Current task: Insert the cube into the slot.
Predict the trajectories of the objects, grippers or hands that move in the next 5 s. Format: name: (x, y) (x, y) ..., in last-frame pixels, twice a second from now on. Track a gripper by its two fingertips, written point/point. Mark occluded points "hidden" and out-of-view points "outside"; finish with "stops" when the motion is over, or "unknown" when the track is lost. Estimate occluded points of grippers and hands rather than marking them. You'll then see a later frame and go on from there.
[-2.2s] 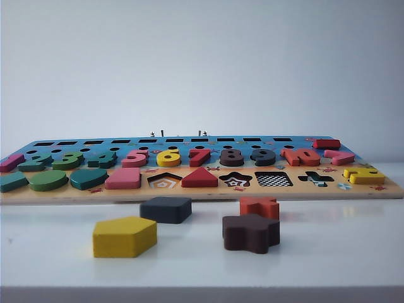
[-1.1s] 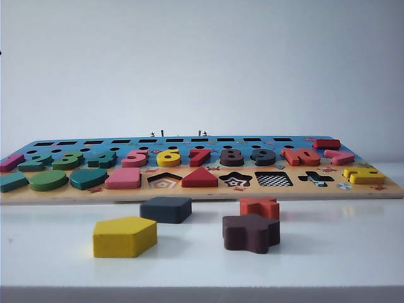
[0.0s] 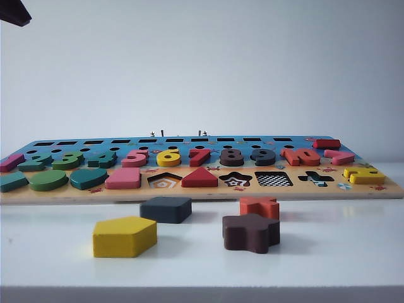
robot's left gripper: (20, 24)/(20, 24) (11, 28)/(11, 28) (18, 24)/(18, 24) (19, 24)/(19, 24) (19, 24)/(19, 24) (26, 20)/(26, 20) (25, 20)/(25, 20) (25, 20)/(25, 20) (25, 20)/(25, 20) (24, 17)/(24, 17) (20, 8)/(20, 8)
robot's right gripper: outside (322, 12)/(323, 12) outside/(258, 30) (186, 100)/(220, 114) (149, 158)/(185, 156) (134, 205)/(170, 191) (142, 220)/(174, 201) (146, 218)/(171, 203) (146, 220)/(170, 205) (147, 229)/(171, 213) (148, 229)/(171, 214)

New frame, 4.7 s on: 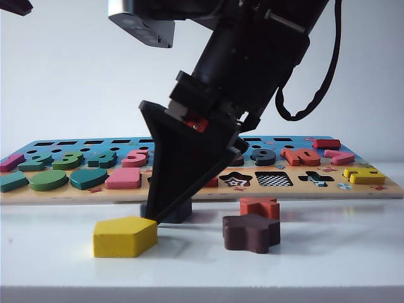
dark blue square block: (166, 210) (166, 210) (166, 209) (166, 208) (174, 140) (226, 93) (270, 104) (272, 128) (272, 152) (273, 163) (275, 169)
robot's right gripper: (148, 229)/(171, 214) (147, 225)/(170, 210) (152, 226)/(174, 210) (157, 223)/(172, 212) (154, 143)/(168, 139) (222, 101)/(228, 98) (269, 116)/(268, 107) (269, 147)/(266, 136) (275, 167)/(270, 155) (274, 177)/(270, 165) (276, 185)/(271, 172)

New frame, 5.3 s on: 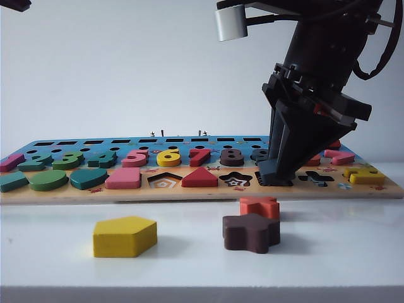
robot's left gripper: (20, 8)/(20, 8) (20, 7)/(20, 7) (20, 7)/(20, 7) (20, 8)/(20, 8) (20, 7)/(20, 7) (20, 8)/(20, 8) (20, 8)/(20, 8) (20, 8)/(20, 8) (22, 5)/(22, 5) outside outside
robot's right gripper: (279, 184)/(274, 170) (278, 184)/(273, 170) (276, 188)/(272, 175) (272, 189)/(268, 174) (268, 188)/(266, 172) (246, 104)/(259, 96) (264, 19)/(290, 25) (355, 59)/(384, 60) outside outside outside

